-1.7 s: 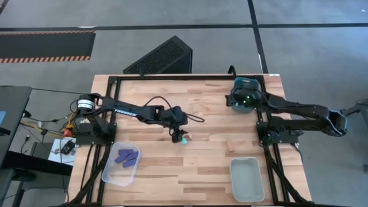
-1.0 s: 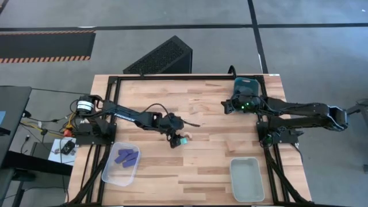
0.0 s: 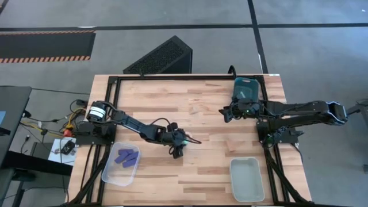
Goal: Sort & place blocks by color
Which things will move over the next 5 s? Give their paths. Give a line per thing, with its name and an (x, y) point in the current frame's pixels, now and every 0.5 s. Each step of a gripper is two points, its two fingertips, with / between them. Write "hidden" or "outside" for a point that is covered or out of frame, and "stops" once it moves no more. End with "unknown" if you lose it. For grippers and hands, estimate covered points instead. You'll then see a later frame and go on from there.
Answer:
mint green block: (184, 141) (197, 139) (211, 129) (215, 124) (211, 118) (211, 116) (213, 112) (220, 102) hidden hidden hidden
robot's left gripper: (184, 139)/(186, 145) (194, 140)/(194, 144) (212, 127)/(212, 132) (216, 122)/(216, 127) (216, 113)/(216, 118) (216, 110)/(216, 115) (215, 108)/(216, 114) (202, 108)/(205, 118) (195, 101)/(197, 109) (194, 105)/(194, 112) (194, 108)/(194, 112)
robot's right gripper: (218, 110)/(223, 108) (216, 114)/(220, 112) (213, 122)/(215, 120) (212, 121)/(212, 120) (211, 120)/(212, 118) (212, 117)/(212, 117) (212, 114)/(212, 114) (220, 101)/(222, 101) (240, 98)/(243, 98) (236, 98)/(243, 99) (227, 103)/(233, 104)

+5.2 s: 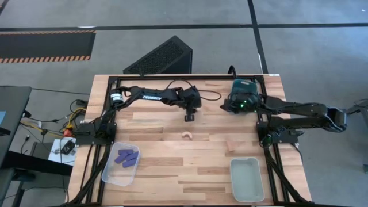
natural wooden block: (196, 109) (208, 106) (210, 105) (211, 106) (210, 111) (210, 114) (211, 116) (212, 118) (214, 117) (217, 116) (221, 116)
robot's left gripper: (197, 107)/(197, 110) (214, 105)/(213, 109) (216, 107)/(215, 111) (215, 105)/(214, 111) (214, 111)/(212, 117) (217, 118)/(215, 122) (214, 119)/(213, 123) (213, 115)/(213, 119) (217, 108)/(217, 112) (216, 112)/(215, 116) (230, 124)/(229, 129)
robot's right gripper: (219, 106)/(224, 107) (214, 109)/(218, 110) (211, 107)/(214, 108) (213, 106)/(214, 106) (213, 111)/(213, 111) (212, 115)/(212, 115) (212, 114)/(212, 114) (212, 118)/(213, 118) (213, 115)/(215, 115) (215, 113)/(217, 113) (227, 108)/(227, 108)

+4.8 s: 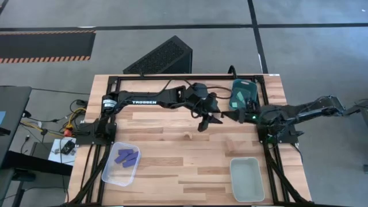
natural wooden block: (219, 116) (226, 118) (233, 121) (237, 122) hidden hidden hidden hidden (219, 122) stops
robot's left gripper: (223, 119)/(222, 123) (243, 144)/(242, 147) (243, 145)/(243, 146) (216, 111)/(216, 113) (204, 108)/(204, 112) (193, 102)/(193, 106) (191, 95)/(191, 99) (188, 100)/(189, 104) (192, 94)/(192, 96) (216, 103)/(215, 106) (220, 115)/(214, 126)
robot's right gripper: (221, 112)/(222, 112) (238, 104)/(236, 103) (237, 119)/(240, 118) (235, 125)/(241, 121) (229, 126)/(235, 121) (223, 126)/(229, 122) (221, 123)/(226, 119) (221, 122)/(224, 120) (215, 123)/(217, 121) (221, 123)/(221, 121) (221, 126)/(220, 124)

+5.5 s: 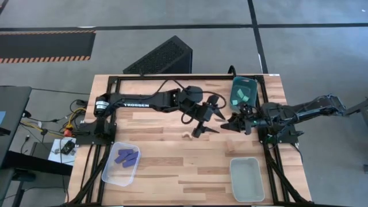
natural wooden block: (219, 125) (218, 125) (219, 125) (218, 123) (215, 120) (215, 120) (216, 120) (216, 118) (216, 116) (216, 117) (214, 123)
robot's left gripper: (225, 120)/(219, 133) (223, 121)/(221, 129) (222, 124)/(220, 129) (221, 122)/(219, 127) (223, 117)/(219, 128) (221, 116)/(217, 126) (221, 115)/(218, 123) (220, 117)/(218, 122) (220, 114)/(218, 119) (218, 112)/(217, 117) (218, 120)/(217, 125)
robot's right gripper: (221, 127)/(219, 125) (220, 128)/(218, 127) (219, 128)/(218, 126) (218, 124)/(217, 123) (216, 120)/(215, 119) (217, 121)/(215, 120) (217, 122)/(215, 121) (217, 122)/(215, 121) (217, 117)/(215, 116) (222, 109)/(220, 108) (223, 101)/(222, 100)

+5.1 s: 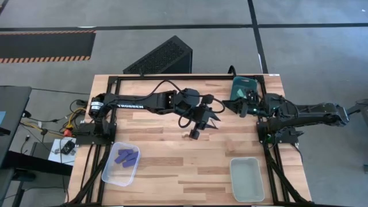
natural wooden block: (214, 124) (230, 136) (237, 153) (234, 163) (239, 174) (245, 186) stops
robot's left gripper: (219, 122)/(217, 127) (234, 134)/(232, 140) (240, 152)/(239, 157) (237, 165)/(235, 169) (237, 162)/(236, 168) (239, 157)/(239, 163) (236, 136)/(236, 141) (218, 134)/(218, 136) (194, 108)/(195, 110) (176, 105)/(176, 107) (172, 98)/(174, 103)
robot's right gripper: (222, 102)/(222, 100) (221, 105)/(222, 104) (227, 105)/(228, 104) (230, 106)/(231, 105) (230, 108)/(231, 107) (230, 108)/(231, 107) (230, 109)/(231, 108) (229, 113)/(231, 112) (224, 121)/(226, 119) (213, 122)/(216, 120) (221, 138)/(227, 135)

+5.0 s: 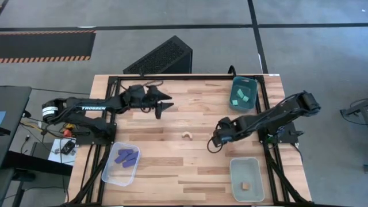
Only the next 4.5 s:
robot's left gripper: (172, 98)/(174, 103) (173, 87)/(174, 93) (175, 95)/(177, 101) (176, 100)/(178, 105) (176, 96)/(178, 102) (177, 92)/(179, 98) (179, 98)/(180, 104) (180, 102)/(181, 107) stops
robot's right gripper: (221, 138)/(227, 135) (219, 142)/(228, 141) (216, 147)/(225, 145) (225, 146)/(234, 144) (229, 145)/(238, 143) (225, 145)/(232, 143) (220, 143)/(224, 141) (223, 136)/(232, 131) (220, 137)/(229, 133) (220, 139)/(227, 132)

